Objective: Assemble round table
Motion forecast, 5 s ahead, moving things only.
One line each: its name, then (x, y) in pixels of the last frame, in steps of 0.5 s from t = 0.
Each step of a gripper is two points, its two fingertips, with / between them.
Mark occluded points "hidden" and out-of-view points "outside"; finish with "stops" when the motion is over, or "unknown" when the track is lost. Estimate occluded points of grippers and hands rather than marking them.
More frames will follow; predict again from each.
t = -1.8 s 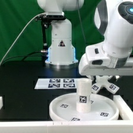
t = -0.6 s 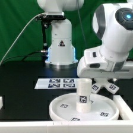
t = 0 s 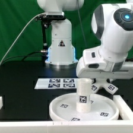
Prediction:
white cross-shaped table base: (102, 83) (98, 72) (95, 61) (82, 56) (77, 53) (79, 54) (86, 58) (86, 61) (85, 67) (85, 72) (85, 75)
gripper: (96, 83)/(107, 83) (92, 72)/(104, 72) (88, 62)/(102, 60) (72, 57)/(86, 52) (69, 56)/(83, 51) (75, 57)/(89, 55) (78, 59)/(93, 58) (77, 60)/(92, 59) (76, 67)/(91, 67) (77, 74)/(92, 73) (77, 76)/(92, 76)

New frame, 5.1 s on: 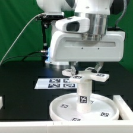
gripper: (77, 76)/(92, 76) (77, 76)/(93, 77) (77, 75)/(93, 77) (79, 75)/(91, 78) (76, 72)/(96, 75) (75, 69)/(99, 68) (76, 71)/(96, 68) (79, 76)/(92, 72) (79, 78)/(89, 75) (79, 78)/(90, 76) (77, 76)/(93, 78)

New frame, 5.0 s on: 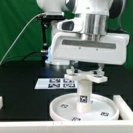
gripper: (77, 76)/(93, 78) (77, 76)/(93, 78) (73, 69)/(96, 69) (77, 71)/(95, 68) (84, 73)/(90, 68) (82, 77)/(88, 72) (82, 80)/(87, 75) (80, 79)/(89, 77) (77, 78)/(93, 78) (77, 78)/(93, 79) (79, 77)/(90, 80)

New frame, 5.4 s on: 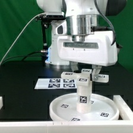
gripper: (78, 76)/(92, 79) (72, 70)/(96, 70) (76, 72)/(98, 69) (80, 74)/(93, 70) (80, 76)/(92, 71) (77, 79)/(90, 74) (79, 78)/(88, 75) (78, 78)/(90, 75) (76, 76)/(92, 76) (77, 76)/(92, 77) (79, 75)/(89, 78)

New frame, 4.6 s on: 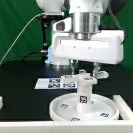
gripper: (78, 75)/(91, 77) (77, 74)/(91, 78) (77, 69)/(100, 70) (78, 70)/(102, 69) (83, 74)/(99, 71) (80, 76)/(97, 72) (77, 79)/(94, 75) (78, 80)/(91, 77) (78, 80)/(91, 78) (76, 79)/(92, 79) (76, 78)/(91, 79)

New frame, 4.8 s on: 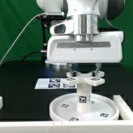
gripper: (76, 79)/(92, 79) (78, 78)/(89, 79) (79, 75)/(93, 78) (75, 71)/(98, 70) (75, 73)/(97, 71) (76, 75)/(95, 72) (77, 79)/(97, 76) (77, 80)/(93, 78) (77, 80)/(93, 80) (77, 79)/(92, 80) (78, 78)/(90, 81)

